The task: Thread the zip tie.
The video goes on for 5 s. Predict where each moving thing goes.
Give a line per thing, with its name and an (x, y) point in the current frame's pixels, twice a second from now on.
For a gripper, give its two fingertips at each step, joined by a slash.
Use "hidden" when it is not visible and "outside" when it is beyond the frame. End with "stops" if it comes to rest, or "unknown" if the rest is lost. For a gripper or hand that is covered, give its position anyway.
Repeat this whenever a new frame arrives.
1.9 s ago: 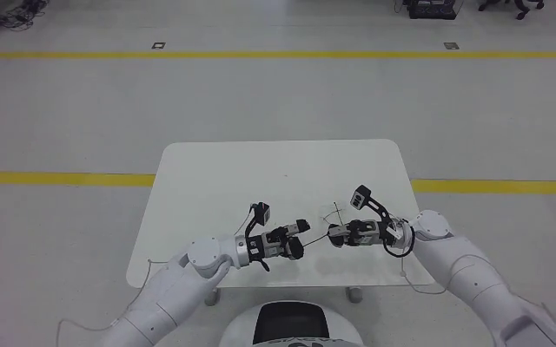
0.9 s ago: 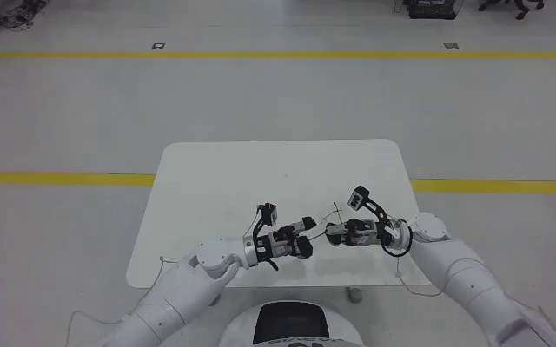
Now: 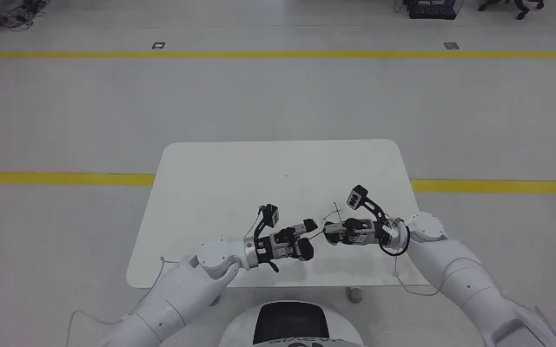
robot's left gripper: (311, 249)/(313, 223) (311, 250)/(313, 223) (311, 250)/(313, 223) (314, 247)/(316, 226) (316, 244)/(318, 229) (317, 242)/(318, 231) (317, 239)/(318, 234) stops

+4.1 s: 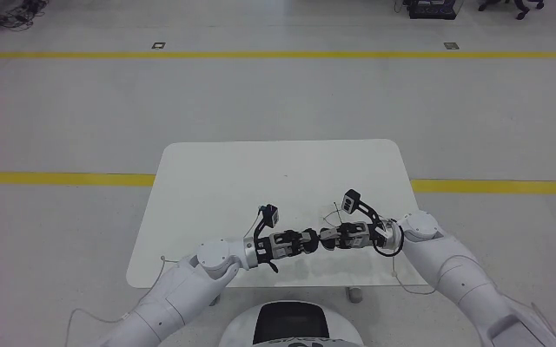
black zip tie: (307, 241) (306, 241) (306, 241) (304, 240) (299, 236) (294, 233) (292, 234) (287, 232) (284, 232) stops
robot's left gripper: (317, 237)/(318, 236) (317, 236)/(317, 236) (318, 237)/(318, 237) (316, 237)/(316, 237) (312, 233)/(312, 233) (304, 227)/(305, 227) (303, 228)/(303, 228) (300, 226)/(300, 226) (298, 231)/(298, 231) (295, 230)/(295, 229) (292, 229)/(292, 229)
robot's right gripper: (318, 236)/(318, 237) (318, 237)/(318, 237) (318, 237)/(318, 237) (326, 224)/(321, 243) (337, 214)/(327, 244) (335, 211)/(329, 237) (327, 212)/(339, 218) (325, 212)/(341, 216) (321, 215)/(348, 206) stops

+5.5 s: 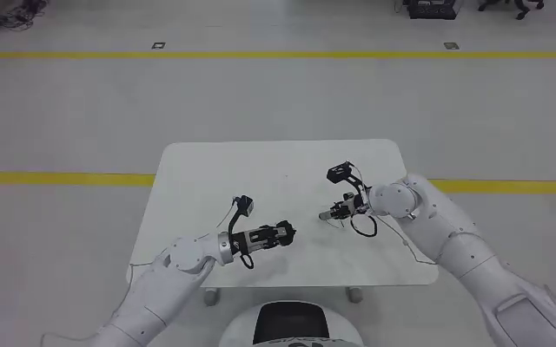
robot's right gripper: (318, 217)/(347, 202) (314, 221)/(344, 203) (312, 223)/(345, 208) (313, 223)/(349, 209) (313, 224)/(349, 209) (313, 222)/(350, 208) (320, 220)/(343, 211) stops

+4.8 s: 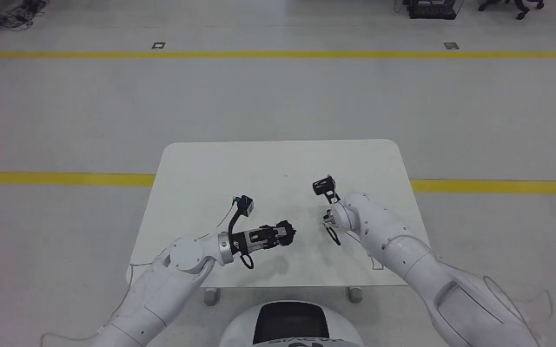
black zip tie: hidden hidden hidden (339, 210) (335, 211) (328, 210) (320, 210) (313, 209) (308, 210) (304, 210) (303, 211)
robot's right gripper: (325, 217)/(341, 211) (327, 217)/(340, 212) (333, 212)/(333, 212) (334, 207)/(334, 206) (331, 208)/(331, 208) (318, 205)/(319, 204) (313, 207)/(314, 206) (308, 204)/(308, 204) (304, 205)/(304, 205) (300, 207)/(300, 206) (299, 208)/(299, 208)

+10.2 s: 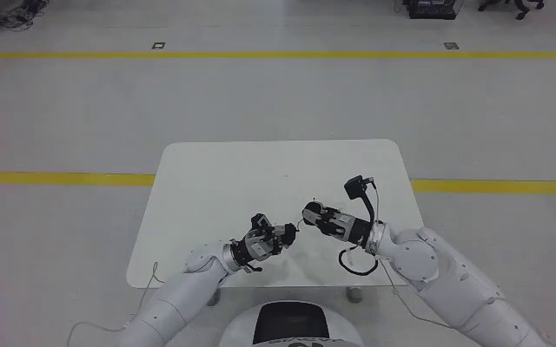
black zip tie: (306, 214) (306, 214) (307, 214) (307, 215) (306, 216) (308, 214) (309, 212) (307, 213) (305, 216) (307, 219) (309, 227)
robot's left gripper: (295, 229)/(295, 228) (296, 229)/(295, 228) (294, 228)/(294, 227) (294, 228)/(294, 228) (295, 229)/(295, 228) (294, 228)/(294, 228) (297, 229)/(297, 228) (295, 238)/(295, 238) (293, 243)/(293, 242) (297, 244)/(297, 243) (294, 240)/(294, 240)
robot's right gripper: (301, 211)/(302, 211) (302, 212)/(302, 212) (303, 211)/(303, 211) (304, 211)/(304, 211) (301, 216)/(301, 216) (305, 209)/(305, 209) (306, 208)/(306, 208) (303, 211)/(304, 211) (300, 216)/(300, 215) (303, 215)/(303, 215) (304, 226)/(305, 226)

